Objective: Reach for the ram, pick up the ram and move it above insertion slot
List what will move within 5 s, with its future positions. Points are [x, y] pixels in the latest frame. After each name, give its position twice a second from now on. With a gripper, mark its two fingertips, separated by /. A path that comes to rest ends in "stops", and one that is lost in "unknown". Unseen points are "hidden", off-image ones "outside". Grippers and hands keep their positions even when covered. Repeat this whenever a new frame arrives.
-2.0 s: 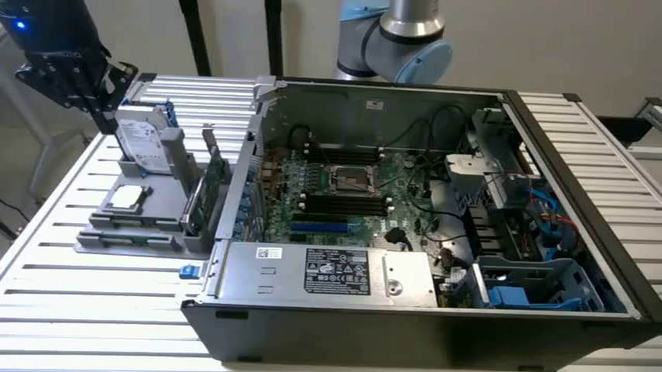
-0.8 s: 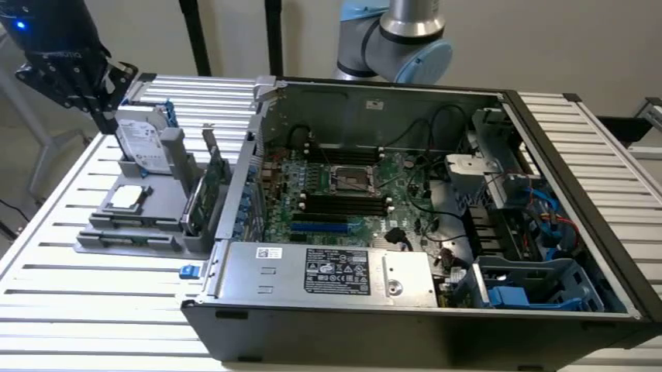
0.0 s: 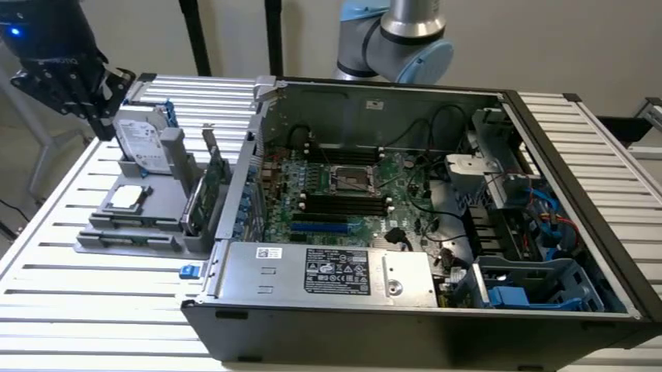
gripper: [110, 137]/[110, 137] [109, 145]/[109, 145] [110, 155]/[110, 155] [110, 165]/[110, 165] [111, 172]/[111, 172] stops

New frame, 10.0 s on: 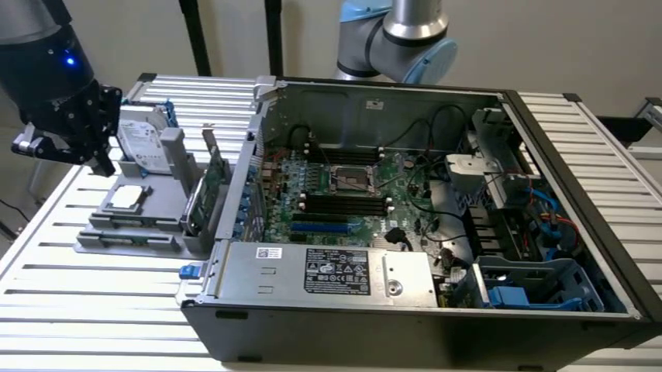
gripper: [108, 175]/[107, 175] [107, 175]/[107, 175] [107, 175]/[107, 175] [110, 171]/[104, 179] [112, 171]/[103, 183] [114, 176]/[105, 188] [116, 181]/[107, 192] [117, 185]/[109, 197] [118, 190]/[110, 202] [119, 195]/[111, 207] [120, 201]/[112, 212]

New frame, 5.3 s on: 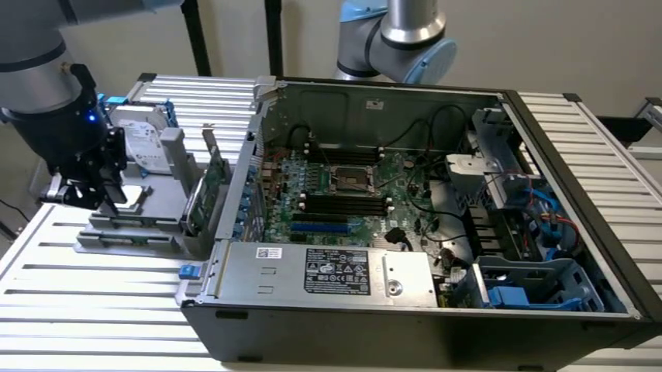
gripper: [120, 204]/[113, 215] [121, 209]/[114, 221] [123, 214]/[116, 225] [125, 218]/[118, 230] [127, 222]/[120, 234] [128, 226]/[122, 237] [130, 229]/[123, 241] stops

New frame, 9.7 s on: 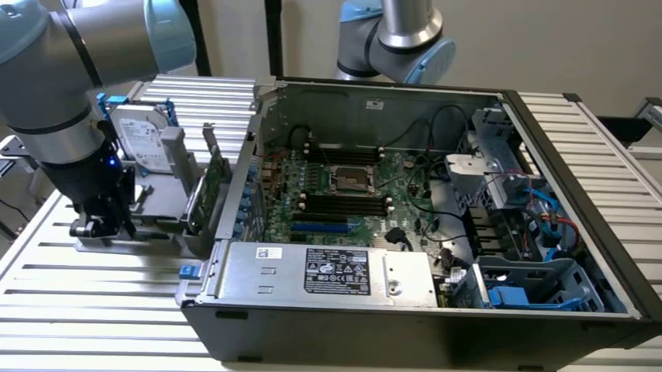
green RAM stick: [126, 235] [124, 232] [122, 227] [119, 219] [116, 210] [112, 202] [110, 190] [110, 179] [114, 168] [126, 162] [139, 156]
gripper: [129, 236]/[128, 238] [127, 234]/[126, 235] [124, 229]/[123, 231] [119, 221]/[118, 222] [114, 211]/[113, 213] [115, 203]/[114, 205] [114, 192]/[113, 194] [115, 180]/[114, 182] [119, 169]/[118, 171] [129, 161]/[128, 163] [143, 154]/[142, 156]

